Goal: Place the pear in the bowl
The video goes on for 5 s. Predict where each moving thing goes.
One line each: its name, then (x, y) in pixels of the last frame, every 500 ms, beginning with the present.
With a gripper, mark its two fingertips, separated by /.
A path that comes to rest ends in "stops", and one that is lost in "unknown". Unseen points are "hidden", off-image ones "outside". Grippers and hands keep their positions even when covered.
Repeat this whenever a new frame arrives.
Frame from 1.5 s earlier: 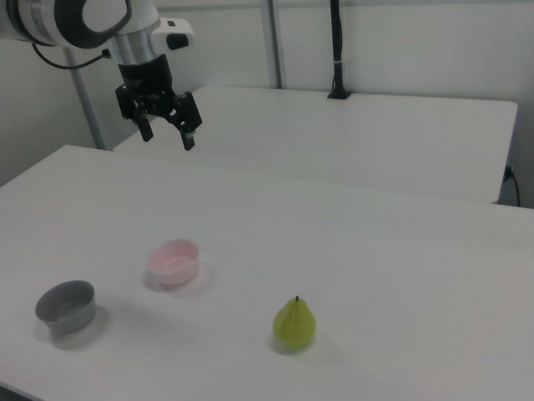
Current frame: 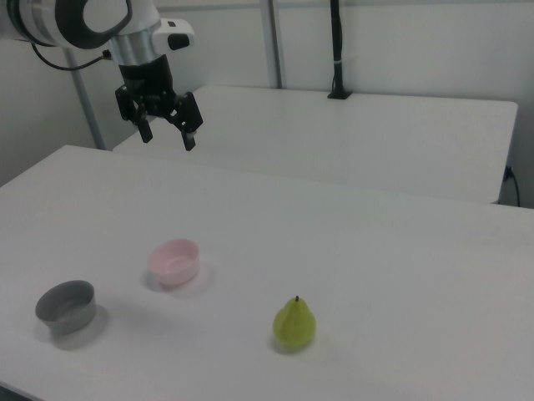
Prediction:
green pear: (295, 324) (295, 324) (295, 324) (295, 324) (295, 324) (295, 324) (295, 324) (289, 302) (279, 268) (270, 233) (240, 195)
gripper: (190, 148)/(151, 141) (196, 149)/(153, 148) (235, 165)/(186, 168) (267, 219)/(217, 218) (303, 278)/(255, 274) (317, 307)/(272, 299) (319, 318)/(275, 309) (316, 326)/(283, 318) (313, 315)/(281, 308) (296, 252)/(264, 246) (253, 191)/(220, 186)

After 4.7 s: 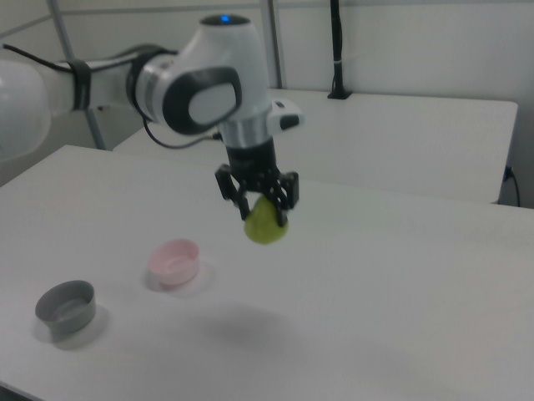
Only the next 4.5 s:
green pear: (266, 221) (226, 181) (185, 172) (173, 200) (170, 227) (169, 242) (169, 250) (169, 256) stops
gripper: (284, 226)/(251, 221) (240, 181)/(209, 175) (197, 170)/(168, 164) (185, 204)/(158, 199) (181, 232)/(155, 227) (185, 248)/(159, 245) (187, 250)/(157, 246) (193, 231)/(160, 226) (202, 179)/(167, 174) (200, 155)/(163, 147)

